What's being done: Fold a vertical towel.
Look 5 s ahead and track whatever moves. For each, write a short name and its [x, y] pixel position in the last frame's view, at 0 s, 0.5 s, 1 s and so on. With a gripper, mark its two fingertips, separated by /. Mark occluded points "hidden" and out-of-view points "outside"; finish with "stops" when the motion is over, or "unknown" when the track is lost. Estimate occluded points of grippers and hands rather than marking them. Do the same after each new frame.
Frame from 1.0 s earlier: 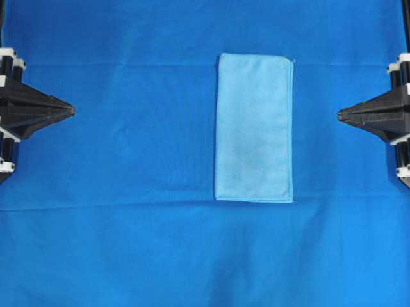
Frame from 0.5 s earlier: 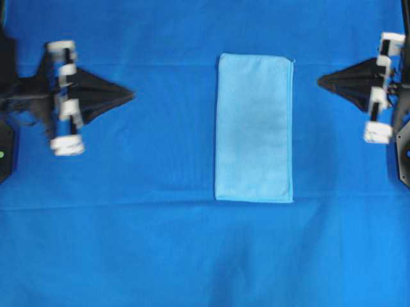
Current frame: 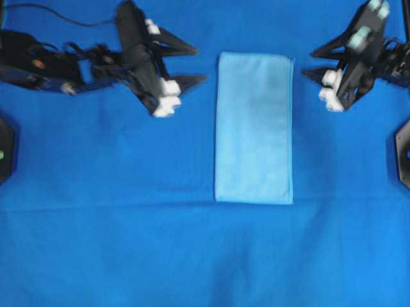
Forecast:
light blue towel: [254, 128] [254, 128] [254, 127] [254, 125] [251, 104] [253, 91] [253, 104] [252, 121] [252, 129] stops
robot's left gripper: [197, 50]/[208, 81] [214, 45]/[229, 75] [222, 47]/[233, 69] [227, 60]/[229, 65] [224, 30]/[227, 34] [224, 23]/[226, 29] [221, 63]/[223, 69] [221, 122]/[221, 128] [223, 143]/[223, 149] [226, 131]/[226, 159] [216, 143]/[213, 177]
robot's right gripper: [297, 79]/[314, 50] [285, 73]/[302, 48] [282, 71]/[296, 51] [285, 66]/[291, 57] [286, 37]/[292, 28] [289, 25]/[296, 15] [300, 65]/[306, 54] [293, 122]/[296, 111] [288, 141]/[291, 130] [284, 162]/[288, 133] [292, 178]/[293, 145]

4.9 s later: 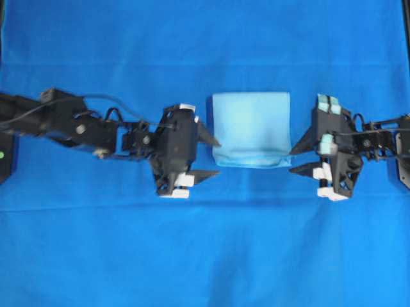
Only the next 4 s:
robot's left gripper: [221, 143]/[218, 175] [193, 127]/[190, 166] [118, 101]/[114, 144] [55, 99]/[52, 138] [50, 104]/[46, 141] stops
robot's right gripper: [290, 180]/[292, 147] [311, 164]/[308, 124] [364, 131]/[363, 86] [371, 123]/[374, 84] stops

